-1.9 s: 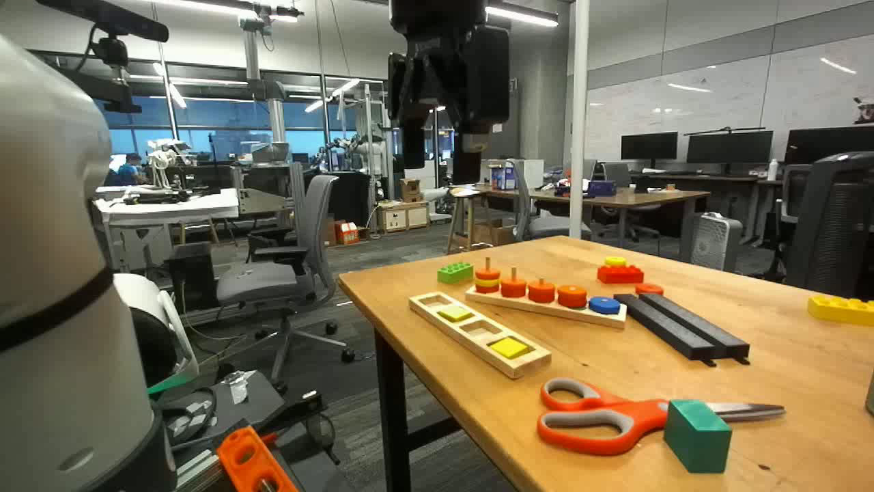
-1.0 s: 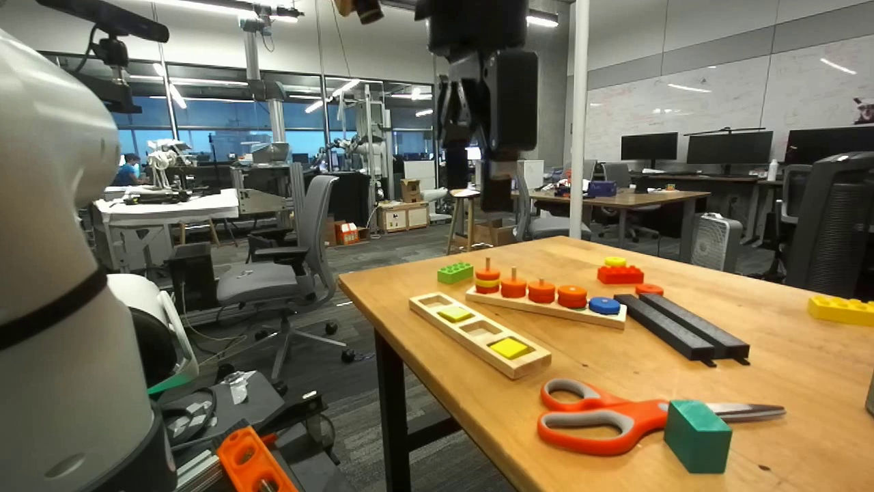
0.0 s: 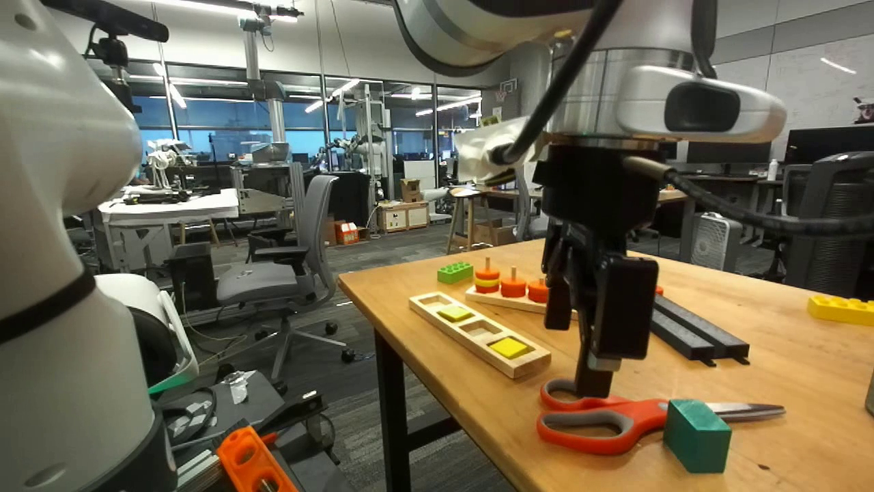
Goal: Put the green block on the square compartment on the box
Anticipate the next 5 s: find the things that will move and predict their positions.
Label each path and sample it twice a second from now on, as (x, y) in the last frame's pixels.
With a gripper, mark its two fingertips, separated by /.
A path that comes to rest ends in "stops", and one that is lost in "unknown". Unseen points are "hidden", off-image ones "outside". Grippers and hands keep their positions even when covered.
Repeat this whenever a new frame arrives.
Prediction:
green block: (696, 436) (696, 436) (696, 436) (696, 436) (696, 436) (696, 435) (687, 426) (695, 403) (619, 293) (554, 257) (501, 255)
gripper: (589, 392)/(555, 332) (646, 452)/(604, 371) (738, 484)/(672, 388) outside/(682, 388) (740, 482)/(653, 376) (716, 475)/(635, 373) (682, 451)/(648, 405) (690, 440)/(658, 400) (628, 296)/(606, 283) (526, 235)/(510, 230) (488, 249)/(472, 240)

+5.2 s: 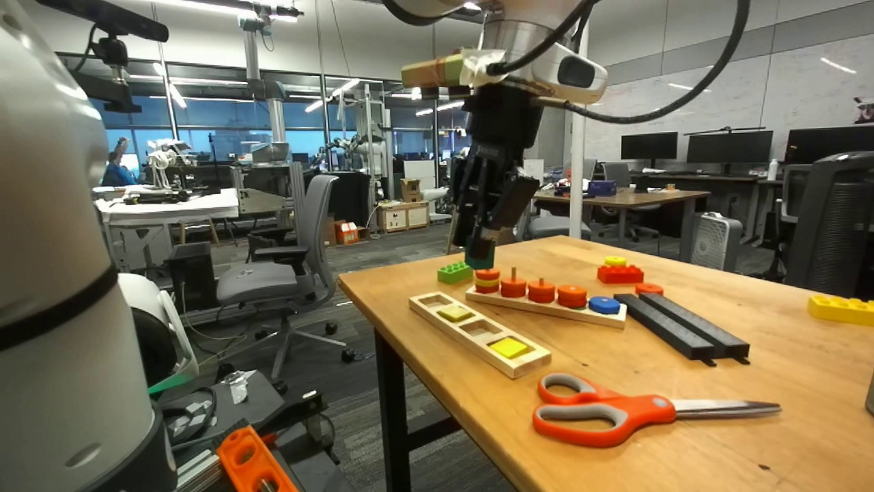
green block: (479, 254) (469, 274) (459, 293) (465, 308) (476, 316) (480, 320) stops
gripper: (478, 258)/(463, 247) (460, 275)/(445, 262) (453, 298)/(439, 283) (463, 314)/(448, 298) (475, 322)/(460, 305) (481, 325)/(466, 308) (489, 330)/(462, 301) (508, 307)/(472, 275) (483, 194)/(460, 190) (426, 127)/(422, 138) (407, 125)/(389, 139)

